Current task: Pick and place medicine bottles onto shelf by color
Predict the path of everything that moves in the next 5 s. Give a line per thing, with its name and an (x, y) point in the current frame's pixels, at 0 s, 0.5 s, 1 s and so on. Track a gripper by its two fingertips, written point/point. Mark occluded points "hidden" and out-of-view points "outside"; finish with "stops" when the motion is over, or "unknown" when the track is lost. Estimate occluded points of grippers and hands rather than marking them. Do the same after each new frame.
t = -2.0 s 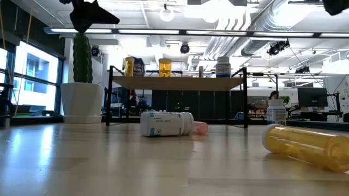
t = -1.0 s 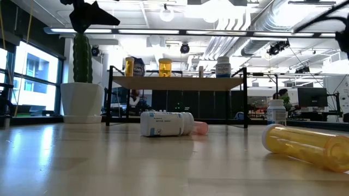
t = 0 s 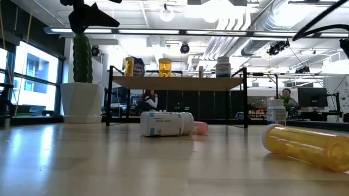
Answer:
small white bottle: hidden (320, 68) (270, 50) (228, 32) (218, 23) (211, 36) (205, 55) (205, 62) (207, 66) (207, 69) (206, 69)
robot's left gripper: (120, 25)/(122, 4) (124, 31)/(127, 14) (124, 42)/(129, 30) (122, 50)/(127, 40) (122, 54)/(128, 46) (122, 54)/(128, 46) (122, 54)/(128, 46) (122, 54)/(127, 46) (122, 55)/(127, 46) (125, 46)/(129, 32) (125, 46)/(128, 32)
robot's right gripper: outside outside (261, 43)/(269, 49) (224, 27)/(229, 33) (216, 15)/(220, 19) (209, 30)/(213, 33) (205, 52)/(208, 54) (204, 62)/(206, 64) (206, 63)/(208, 65) (207, 65)/(210, 67) (203, 63)/(207, 65)

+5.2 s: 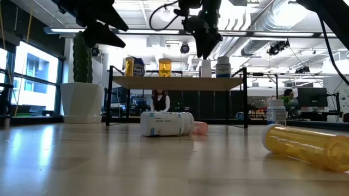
robot's left gripper: (125, 46)/(128, 32) (121, 43)/(122, 26) (92, 58)/(88, 45) (90, 57)/(85, 43) (92, 57)/(86, 44) (92, 57)/(86, 44) (91, 57)/(87, 43) (93, 57)/(91, 43) (92, 57)/(93, 43) (95, 58)/(99, 44) (100, 64)/(107, 51)
robot's right gripper: (200, 58)/(205, 60) (198, 40)/(204, 43) (203, 20)/(209, 24) (233, 27)/(240, 31) (271, 23)/(280, 29) (283, 39)/(294, 43) (276, 40)/(286, 44) (271, 46)/(281, 50) (265, 57)/(272, 63) (273, 71)/(278, 76) (273, 85)/(279, 89)

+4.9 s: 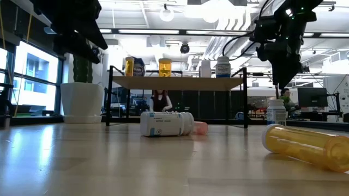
white bottle with blue label: (276, 113) (276, 113) (276, 113) (276, 113) (277, 113) (279, 114) (284, 114) (290, 110) (287, 91) (255, 64) (206, 30)
robot's left gripper: (99, 63)/(107, 50) (101, 65)/(109, 53) (101, 65)/(110, 53) (102, 65)/(110, 53) (102, 65)/(109, 53) (102, 64)/(110, 53) (102, 64)/(110, 53) (102, 64)/(110, 53) (103, 64)/(110, 53) (108, 56)/(110, 40) (123, 36)/(122, 8)
robot's right gripper: (274, 85)/(280, 89) (270, 85)/(279, 89) (268, 86)/(282, 90) (268, 92)/(283, 95) (267, 101)/(282, 102) (270, 104)/(286, 104) (274, 104)/(286, 104) (285, 101)/(295, 101) (285, 77)/(296, 80) (255, 52)/(264, 61) (208, 16)/(212, 31)

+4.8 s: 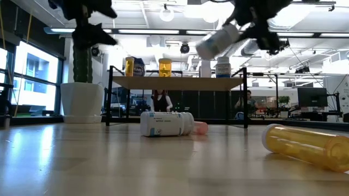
white bottle with blue label: (218, 42) (188, 11) (185, 0) (184, 2) hidden hidden hidden hidden (190, 5) (192, 12) (185, 17)
robot's left gripper: (116, 45)/(116, 21) (134, 19)/outside (152, 15)/outside (174, 7)/outside (177, 3)/outside (177, 1)/outside outside (181, 3)/outside (188, 19)/(189, 2) (191, 20)/(194, 10) (182, 24)/(186, 19)
robot's right gripper: (224, 29)/(231, 42) outside/(202, 16) outside outside/(201, 5) outside outside outside outside/(194, 13) outside/(201, 7) outside/(205, 1) outside/(194, 5)

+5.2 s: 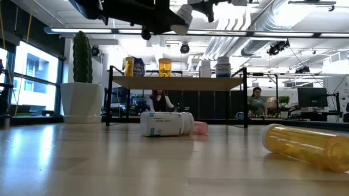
white bottle with blue label: (182, 20) (175, 28) (173, 29) (173, 30) (173, 30) (174, 32) (176, 41) (179, 54) (182, 65) (183, 69) (184, 70)
robot's left gripper: (180, 27)/(184, 23) (172, 33)/(177, 32) (170, 35)/(175, 34) (170, 35)/(175, 34) (170, 35)/(175, 34) (170, 36)/(175, 34) (165, 41)/(174, 39) (154, 32)/(163, 29) (149, 37)/(157, 33) stops
robot's right gripper: outside/(186, 7) (178, 10)/(183, 22) (173, 13)/(179, 26) (173, 16)/(179, 29) (172, 18)/(177, 27) (173, 20)/(178, 28) (176, 25)/(181, 32) (176, 42)/(181, 47) (178, 59)/(184, 62) (179, 64)/(184, 67) (178, 54)/(186, 59)

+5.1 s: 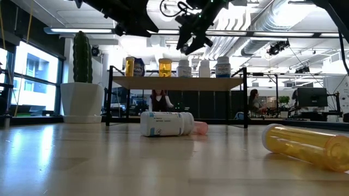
robot's left gripper: (151, 36)/(158, 32) (153, 36)/(158, 31) (154, 29)/(157, 13) (140, 29)/(141, 6) (134, 30)/(136, 5) (134, 30)/(136, 6) (135, 31)/(137, 7) stops
robot's right gripper: (177, 50)/(185, 55) (184, 42)/(192, 47) (198, 17)/(202, 25) (224, 15)/(227, 28) (284, 24)/(287, 42) outside outside outside outside outside outside

